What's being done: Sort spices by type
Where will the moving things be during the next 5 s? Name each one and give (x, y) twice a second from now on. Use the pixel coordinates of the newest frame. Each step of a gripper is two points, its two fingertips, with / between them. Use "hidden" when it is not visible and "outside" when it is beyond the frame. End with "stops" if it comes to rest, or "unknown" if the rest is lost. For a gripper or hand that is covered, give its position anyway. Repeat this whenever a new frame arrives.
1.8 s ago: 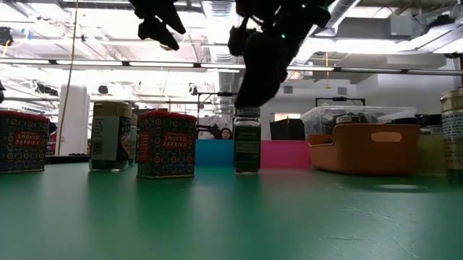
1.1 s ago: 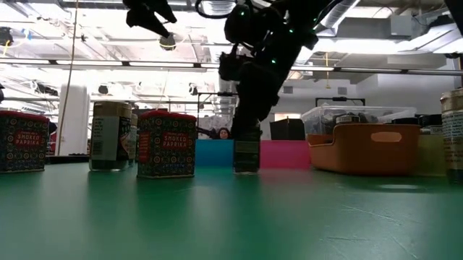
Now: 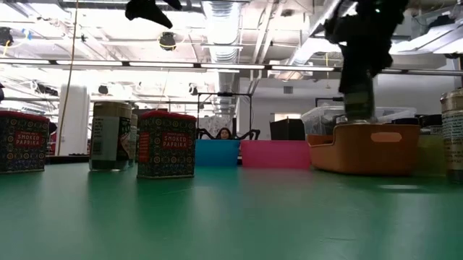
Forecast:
glass spice jar with dark label and silver lid: (359, 97) (369, 140) (365, 141) stops
smoked paprika tin with red lid: (166, 144) (166, 144) (166, 144) (166, 144) (166, 144) (166, 144) (166, 144) (166, 144) (166, 144) (167, 144) (179, 132)
robot's left gripper: (173, 27)/(182, 11) (178, 29)/(186, 13) (177, 30)/(185, 16) (171, 34)/(177, 17) (137, 46)/(137, 27) (127, 63)/(111, 49) (141, 92)/(130, 74) (171, 97)/(179, 80) (174, 122)/(186, 111) (166, 142)/(172, 139) (181, 136)/(187, 131)
robot's right gripper: (341, 93)/(349, 97) (354, 123)/(367, 123) (347, 129)/(366, 132) (347, 102)/(365, 106) (307, 56)/(322, 73) (308, 48)/(323, 65) (320, 52)/(336, 69) (336, 55)/(352, 71) (332, 53)/(349, 69) stops

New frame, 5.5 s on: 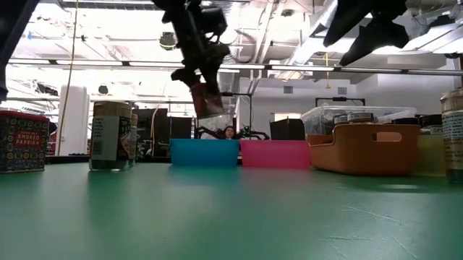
smoked paprika tin with red lid: (208, 100) (203, 103) (197, 115) (191, 128) (189, 138) (188, 147) stops
robot's left gripper: (204, 100)/(215, 96) (199, 103)/(211, 98) (190, 122)/(203, 121) (187, 125)/(202, 124) (184, 130)/(199, 130) (184, 127)/(202, 128) (193, 100)/(198, 101) (169, 37)/(164, 23) (72, 36)/(76, 18) (10, 79)/(31, 68) (1, 109)/(31, 103)
robot's right gripper: (324, 48)/(342, 67) (319, 50)/(338, 67) (315, 44)/(333, 64) (313, 44)/(332, 63) (311, 40)/(329, 60) (309, 38)/(328, 58) (314, 43)/(332, 62) (327, 46)/(343, 66) (313, 40)/(328, 61) (310, 36)/(325, 58) (308, 36)/(323, 58)

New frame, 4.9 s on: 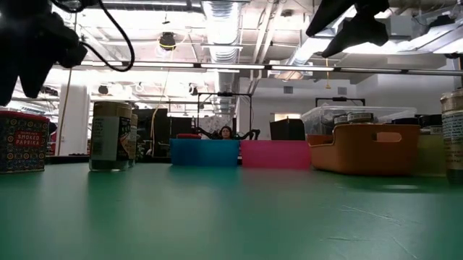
smoked paprika tin with red lid: (20, 142) (20, 142) (20, 142) (16, 132) (43, 93) (114, 64) (151, 90) (188, 115) (201, 128) (202, 137) (208, 147)
robot's left gripper: outside/(28, 98) (7, 129)/(42, 126) (18, 132)/(39, 130) (26, 128)/(45, 123) (56, 93)/(76, 74) (119, 71)/(136, 52) (190, 84)/(204, 72) (205, 105)/(217, 100) (197, 121)/(209, 119) (205, 119)/(217, 117) (207, 139)/(221, 137)
robot's right gripper: (308, 36)/(324, 58) (307, 34)/(322, 57) (307, 34)/(322, 57) (307, 35)/(322, 57) (307, 36)/(322, 58) (299, 33)/(315, 55) (296, 32)/(312, 55) (295, 32)/(313, 55) (294, 32)/(313, 55) (293, 31)/(312, 54) (292, 29)/(310, 52)

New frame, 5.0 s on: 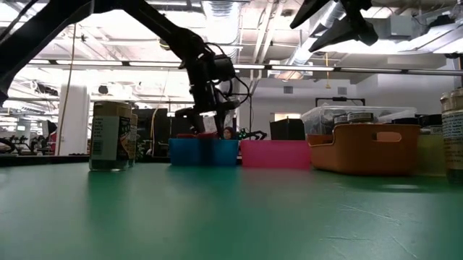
glass spice jar with gold lid: (458, 136) (458, 136) (458, 136) (458, 136) (458, 136) (458, 136) (458, 136) (455, 135) (429, 123) (363, 93) (320, 97)
robot's left gripper: (207, 139)/(221, 137) (211, 137)/(228, 134) (217, 109)/(232, 110) (225, 71)/(233, 68) (212, 35)/(219, 29) (209, 35)/(214, 32) (199, 42)/(201, 39) (195, 43)/(196, 41) (210, 35)/(214, 28) (216, 42)/(221, 32) (190, 44)/(196, 35)
robot's right gripper: (292, 29)/(310, 52) (293, 30)/(311, 53) (293, 33)/(312, 55) (305, 41)/(322, 63) (418, 64)/(417, 77) outside outside outside (455, 114)/(455, 130) (359, 72)/(369, 96) (266, 76)/(281, 91)

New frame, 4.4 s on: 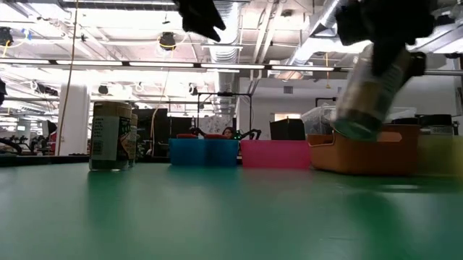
glass spice jar with gold lid: (371, 92) (329, 97) (287, 101) (261, 114) (260, 139) (260, 144) stops
glass spice jar with gold lid: (124, 140) (124, 140) (124, 140) (124, 140) (124, 140) (124, 140) (124, 140) (124, 140) (124, 140) (128, 140) (157, 110)
robot's left gripper: (220, 41)/(225, 30) (194, 42)/(200, 34) (182, 53)/(189, 43) (177, 55)/(183, 45) (176, 50)/(182, 38) (161, 64)/(167, 54) (138, 101)/(146, 95) (129, 113)/(138, 106) (106, 139)/(114, 134) (119, 141)/(126, 137) (152, 114)/(159, 106)
robot's right gripper: (376, 77)/(385, 102) (282, 72)/(298, 90) (237, 86)/(253, 95) (258, 112)/(274, 116) (255, 131)/(271, 135) (254, 121)/(270, 125) (255, 60)/(270, 69) (259, 24)/(275, 35) (258, 24)/(274, 35) (257, 24)/(274, 35) (272, 27)/(288, 37)

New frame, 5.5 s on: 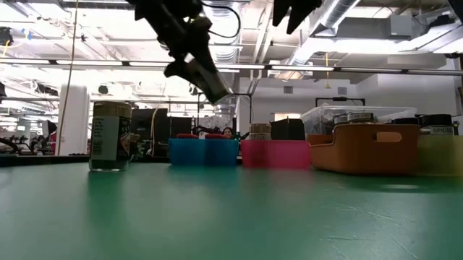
glass spice jar with gold lid: (208, 80) (234, 91) (247, 97) (246, 115) (245, 132) (245, 140) stops
robot's left gripper: (204, 85)/(214, 73) (227, 95)/(239, 82) (241, 103)/(251, 92) (246, 106)/(253, 96) (237, 137)/(243, 129) (241, 129)/(247, 119) (220, 86)/(225, 75) (190, 53)/(199, 38) (179, 46)/(189, 30) stops
robot's right gripper: (275, 26)/(289, 34) (277, 40)/(290, 48) (301, 57)/(317, 64) (305, 63)/(323, 73) (310, 48)/(325, 65) (313, 40)/(329, 59) (299, 37)/(311, 58) (234, 79)/(246, 94) (227, 94)/(237, 105) (228, 113)/(237, 120) (233, 97)/(239, 102)

